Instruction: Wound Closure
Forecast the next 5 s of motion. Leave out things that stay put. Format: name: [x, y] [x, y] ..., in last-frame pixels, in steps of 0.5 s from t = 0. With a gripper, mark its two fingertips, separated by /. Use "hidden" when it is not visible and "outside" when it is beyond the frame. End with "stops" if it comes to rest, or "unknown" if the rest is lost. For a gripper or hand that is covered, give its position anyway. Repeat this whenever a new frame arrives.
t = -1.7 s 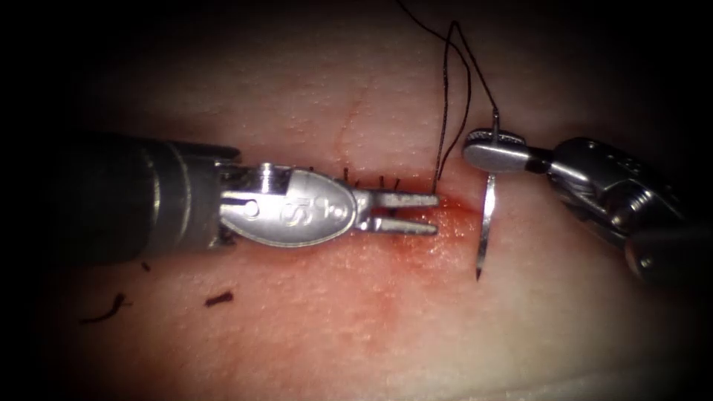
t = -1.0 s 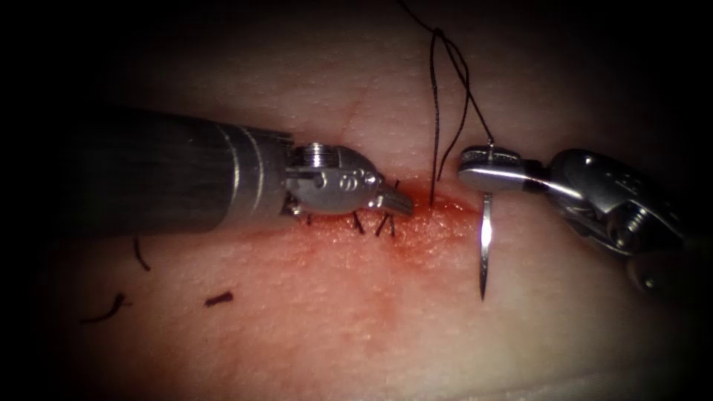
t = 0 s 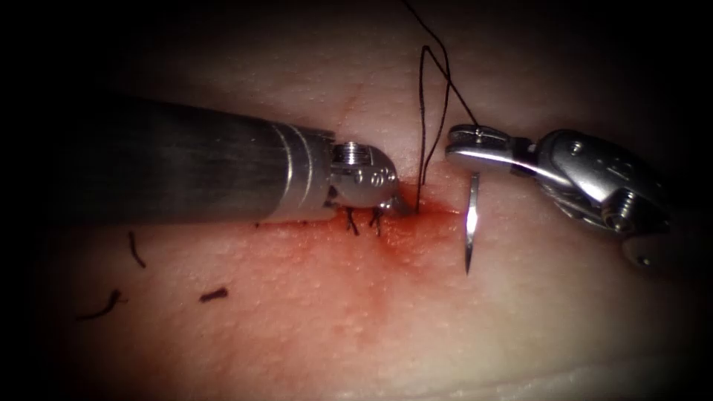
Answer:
curved suture needle: [474, 197] [457, 189] [440, 180] [426, 188] [416, 197] [412, 201] [419, 204] [438, 198] [436, 198] [433, 208] [431, 205]
black suture thread: [436, 97] [426, 108] [417, 118] [412, 122] [407, 123] [407, 125] [418, 129] [438, 125] [434, 123] [435, 128] [434, 131]
left gripper: [413, 211]/[409, 217] [416, 213]/[405, 225] [418, 215]/[402, 233] [414, 215]/[397, 236] [409, 215]/[393, 237] [393, 188]/[383, 224] [381, 176]/[382, 229] [407, 259]/[410, 297] [409, 288]/[410, 318] [412, 298]/[412, 325] [420, 291]/[420, 317]
right gripper: [446, 151]/[450, 134] [432, 142]/[437, 123] [418, 132]/[424, 111] [403, 147]/[410, 126] [393, 159]/[401, 138] [387, 161]/[394, 140] [391, 163]/[397, 143] [421, 157]/[429, 138] [412, 154]/[422, 135] [407, 166]/[417, 147] [408, 159]/[418, 141]

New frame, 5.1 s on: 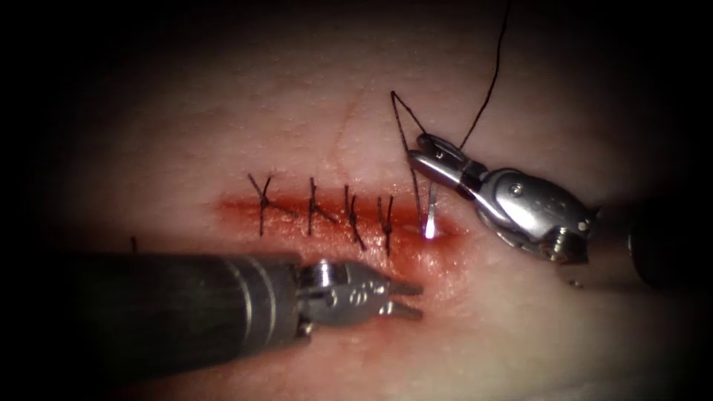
curved suture needle: [431, 204] [429, 202] [427, 203] [437, 210] [429, 247] [421, 251] [432, 214] [435, 208] [427, 247] [400, 276] [373, 315]
black suture thread: [433, 131] [431, 133] [427, 135] [435, 140] [426, 147] [423, 148] [439, 133] [437, 131] [435, 148] [437, 171] [443, 170]
left gripper: [422, 290]/[422, 315] [420, 293]/[420, 318] [421, 296]/[421, 320] [418, 299]/[418, 322] [410, 295]/[410, 317] [408, 284]/[406, 311] [424, 247]/[415, 298] [448, 231]/[444, 260] [452, 257]/[451, 276] [428, 297]/[424, 313] [373, 352]/[367, 361]
right gripper: [409, 156]/[419, 138] [403, 152]/[411, 137] [398, 152]/[404, 139] [414, 162]/[420, 151] [404, 206]/[410, 195] [407, 225]/[412, 214] [475, 204]/[481, 184] [494, 215]/[501, 192] [482, 240]/[487, 206] [458, 269]/[467, 223] [436, 284]/[446, 225]

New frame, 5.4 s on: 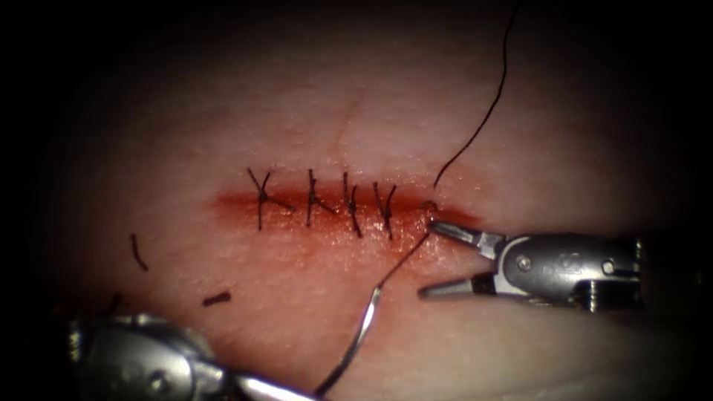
curved suture needle: [352, 349] [333, 360] [307, 328] [240, 276] [204, 249] [214, 241] [194, 227] [171, 204] [169, 198] [175, 190] [136, 153]
black suture thread: [448, 165] [440, 176] [422, 223] [389, 234] [372, 225] [372, 235] [356, 244] [346, 221] [361, 182] [351, 237] [302, 251]
left gripper: [323, 399]/[315, 400] [290, 400]/[280, 400] [290, 378]/[281, 400] [233, 321]/[226, 356] [197, 289]/[192, 324] [210, 280]/[205, 315] [187, 265]/[182, 299] [165, 238]/[161, 271] [162, 231]/[159, 264] [171, 221]/[168, 252] [137, 175]/[136, 203]
right gripper: [419, 293]/[429, 224] [407, 250]/[408, 239] [363, 343]/[366, 332] [389, 341]/[395, 293] [411, 274]/[415, 240] [390, 327]/[394, 317] [356, 391]/[364, 349] [411, 316]/[415, 252] [412, 265]/[414, 243] [377, 370]/[380, 360] [406, 360]/[408, 310]

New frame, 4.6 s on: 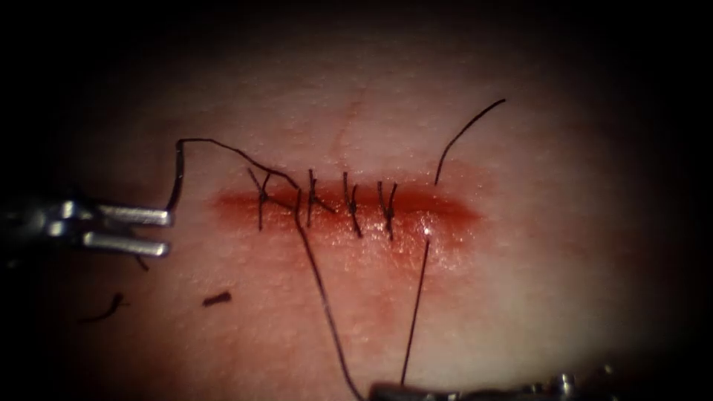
curved suture needle: [176, 188] [126, 144] [137, 131] [143, 130] [145, 131] [148, 131] [153, 135] [156, 137] [153, 135] [155, 145] [160, 258]
black suture thread: [348, 253] [290, 250] [284, 246] [285, 245] [285, 245] [285, 245] [287, 243] [289, 242] [288, 240] [286, 239] [280, 239]
left gripper: [173, 218]/[170, 250] [128, 164]/[128, 192] [141, 153]/[142, 182] [147, 154]/[149, 183] [149, 155]/[152, 184] [152, 156]/[154, 185] [158, 159]/[159, 188] [163, 162]/[164, 190] [160, 159]/[162, 188] [163, 162]/[162, 187] outside
right gripper: [370, 399]/[372, 388] [414, 351]/[417, 290] [437, 298]/[453, 226] [467, 166]/[473, 148] [475, 116]/[488, 134] [450, 97]/[463, 118] [438, 112]/[447, 117] [431, 124]/[436, 115] [429, 121]/[451, 79] [511, 142]/[539, 87] [512, 160]/[542, 105]

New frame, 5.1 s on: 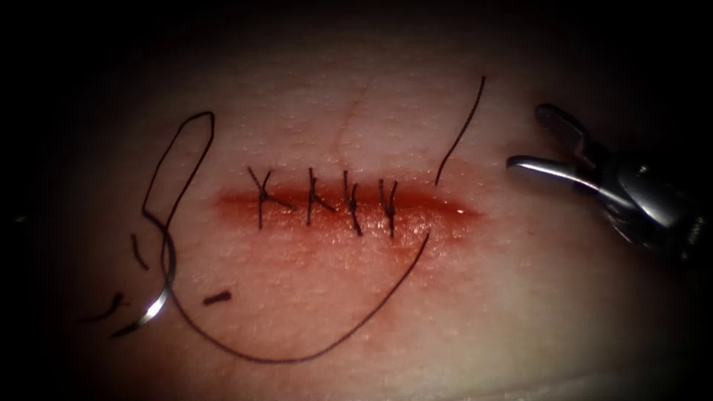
curved suture needle: [160, 286] [160, 286] [160, 286] [160, 286] [159, 293] [160, 309] [181, 323] [198, 321] [198, 323] [185, 343] [174, 353]
black suture thread: [278, 239] [278, 239] [278, 239] [278, 239] [276, 238] [281, 233] [329, 223] [348, 218] [349, 220] [398, 196] [410, 195]
left gripper: outside [157, 78]/[157, 98] [184, 79]/[182, 122] [214, 91]/[209, 139] [216, 97]/[212, 136] [227, 99]/[227, 110] [332, 91]/[332, 104] [377, 108]/[377, 120] [369, 139]/[369, 151] [372, 195]/[372, 208] [370, 202]/[370, 215]
right gripper: [507, 163]/[537, 108] [507, 179]/[535, 124] [510, 191]/[538, 135] [511, 199]/[539, 143] [502, 214]/[527, 159] [457, 241]/[472, 195] [314, 235]/[316, 221] [221, 208]/[224, 195] [226, 146]/[232, 133] [310, 108]/[358, 41] [347, 154]/[380, 77]

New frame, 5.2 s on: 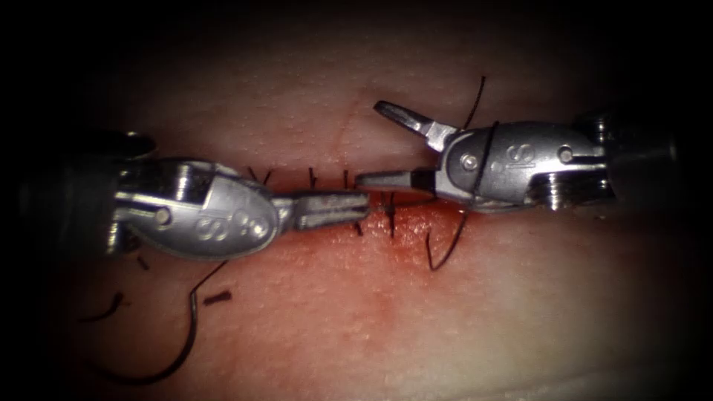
curved suture needle: [170, 355] [200, 333] [222, 320] [225, 323] [230, 326] [234, 329] [237, 329] [240, 328] [249, 317] [286, 266] [323, 216]
black suture thread: [410, 198] [397, 177] [407, 180] [417, 184] [428, 180] [439, 176] [438, 172] [435, 169] [432, 163] [429, 145] [426, 126]
left gripper: [369, 199]/[369, 213] [385, 112]/[384, 127] [399, 123]/[398, 136] [406, 153]/[405, 165] [424, 164]/[423, 177] [443, 176]/[442, 188] [445, 173]/[444, 185] [444, 166]/[443, 178] [442, 160]/[441, 173] outside outside
right gripper: [355, 180]/[375, 105] [362, 244]/[365, 169] [360, 243]/[370, 164] [375, 210]/[397, 140] [401, 175]/[433, 126] [428, 141]/[469, 111] [435, 125]/[466, 106] [436, 115]/[454, 103] [436, 114]/[443, 107] [426, 149]/[435, 142] [417, 185]/[427, 176]

